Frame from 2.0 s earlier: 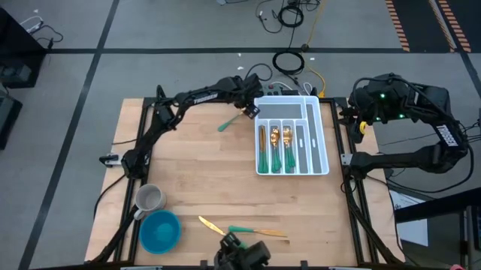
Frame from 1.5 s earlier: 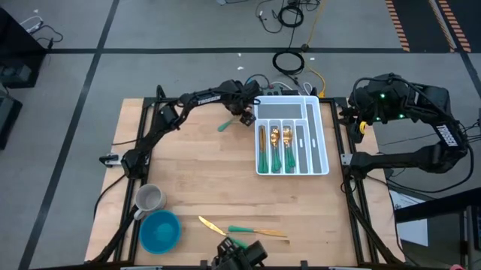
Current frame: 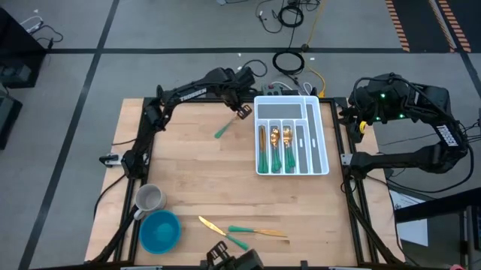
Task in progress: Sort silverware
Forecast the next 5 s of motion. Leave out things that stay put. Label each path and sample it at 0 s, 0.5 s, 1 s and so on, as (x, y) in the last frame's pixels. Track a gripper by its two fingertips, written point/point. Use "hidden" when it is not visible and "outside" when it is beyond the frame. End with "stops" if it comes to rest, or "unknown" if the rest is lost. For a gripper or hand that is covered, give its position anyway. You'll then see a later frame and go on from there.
gold spoon with green handle: (228, 124) (228, 124) (230, 124) (230, 126) (232, 126) (236, 116) (233, 103) (231, 96) (234, 97) (233, 96) (233, 100)
robot's left gripper: (236, 107)/(237, 107) (231, 113)/(236, 118) (234, 116)/(239, 121) (235, 119)/(235, 119) (234, 118)/(234, 118) (246, 111)/(246, 111) (239, 95)/(239, 95) (237, 93)/(237, 93) (240, 94)/(240, 94) (240, 95)/(240, 95) (242, 100)/(242, 100)
robot's right gripper: (334, 121)/(337, 115) (333, 122)/(337, 114) (333, 122)/(337, 114) (333, 124)/(336, 117) (333, 124)/(336, 116) (330, 120)/(333, 112) (305, 99)/(310, 94) (281, 74)/(285, 73) (264, 89)/(268, 90) (260, 95)/(265, 96) (255, 100)/(259, 102)

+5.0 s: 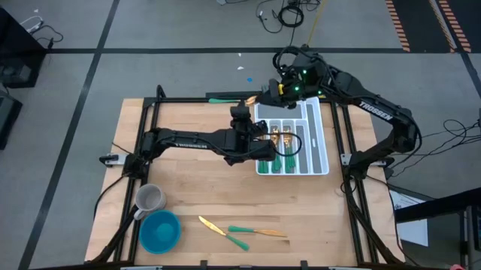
gold spoon with green handle: (233, 100) (233, 101) (233, 102) (234, 102) (233, 103) (235, 99) (255, 99) (284, 116) (287, 139) (282, 142) (278, 145)
robot's left gripper: (242, 100)/(242, 100) (242, 99)/(242, 99) (242, 99)/(242, 99) (242, 100)/(242, 100) (242, 100)/(242, 100) (246, 102)/(246, 104) (255, 119)/(256, 126) (239, 131)/(243, 141) (206, 118)/(209, 129) (177, 104)/(180, 115) (163, 95)/(167, 105)
robot's right gripper: (255, 100)/(259, 102) (257, 100)/(258, 101) (256, 99)/(257, 99) (257, 94)/(260, 95) (254, 99)/(256, 100) (256, 99)/(256, 99) (268, 80)/(268, 80) (303, 101)/(303, 101) (293, 117)/(293, 117) (285, 123)/(285, 123) (279, 126)/(279, 126)

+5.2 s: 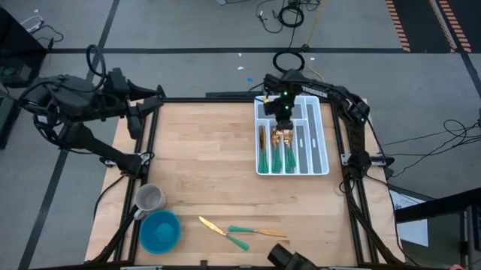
gold knife with green handle: (258, 231) (258, 231) (258, 231) (258, 231) (258, 231) (258, 231) (258, 231) (258, 230) (269, 224) (274, 219) (275, 218)
robot's left gripper: (160, 93)/(164, 103) (156, 89)/(161, 99) (153, 92)/(158, 101) (183, 120)/(187, 129) (209, 167)/(211, 177) (203, 198)/(204, 209) (194, 211)/(195, 223) (189, 214)/(189, 226) (188, 211)/(187, 223) (188, 208)/(188, 220) (189, 207)/(189, 218)
robot's right gripper: (278, 129)/(278, 129) (276, 128)/(276, 126) (271, 111)/(271, 103) (278, 127)/(276, 116) (295, 199)/(292, 188) (261, 226)/(259, 216) (245, 236)/(244, 225) (250, 228)/(251, 222) (254, 224)/(254, 224) (268, 210)/(268, 210) (270, 221)/(269, 215)

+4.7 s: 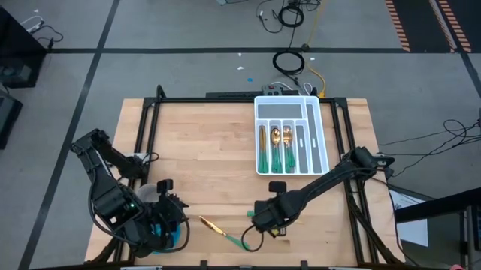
gold knife with green handle: (275, 218) (275, 218) (274, 218) (272, 217) hidden (293, 161) (284, 146) (274, 135) (270, 136) (265, 139) (263, 146)
robot's left gripper: (188, 207)/(189, 219) (189, 206)/(190, 218) (189, 206)/(189, 217) (188, 204)/(188, 216) (188, 203)/(188, 215) (189, 201)/(190, 212) (191, 196)/(193, 207) (189, 190)/(192, 200) (189, 187)/(192, 197) stops
robot's right gripper: (273, 208)/(273, 208) (267, 221)/(266, 210) (265, 220)/(265, 212) (264, 218)/(264, 218) (265, 209)/(265, 209) (282, 174)/(282, 174) (281, 152)/(281, 152) (272, 137)/(272, 137) (268, 144)/(268, 144) (265, 149)/(265, 149) (263, 156)/(263, 156)

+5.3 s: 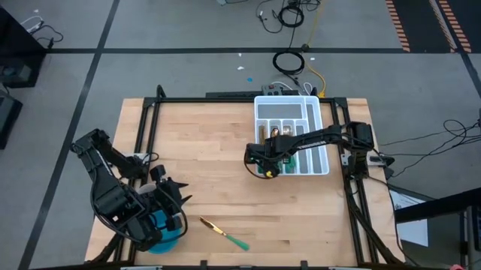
robot's right gripper: (263, 160)/(263, 160) (264, 160)/(262, 160) (265, 155)/(258, 153) (249, 153)/(246, 145) (227, 218)/(228, 209) (223, 238)/(224, 229) (226, 236)/(228, 227) (226, 240)/(229, 232) (236, 244)/(237, 238) (238, 240)/(238, 240) (251, 228)/(251, 228)

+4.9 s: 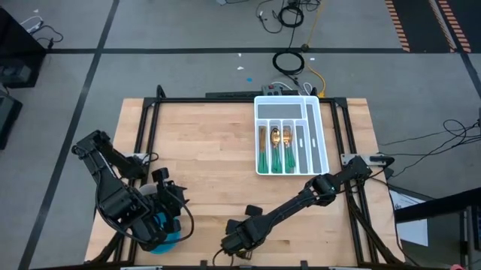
gold knife with green handle: hidden (247, 221) (243, 208) (243, 208) (243, 208) (244, 206) (247, 200) (248, 175) (250, 140) (264, 115) (281, 99)
robot's right gripper: (247, 231)/(247, 231) (254, 222)/(254, 222) (248, 203)/(248, 202) (248, 216)/(250, 206) (246, 216)/(250, 206) (250, 213)/(250, 213) (247, 206)/(247, 206) (249, 183)/(249, 183) (250, 145)/(250, 145) (254, 124)/(254, 124) (284, 104)/(284, 104)

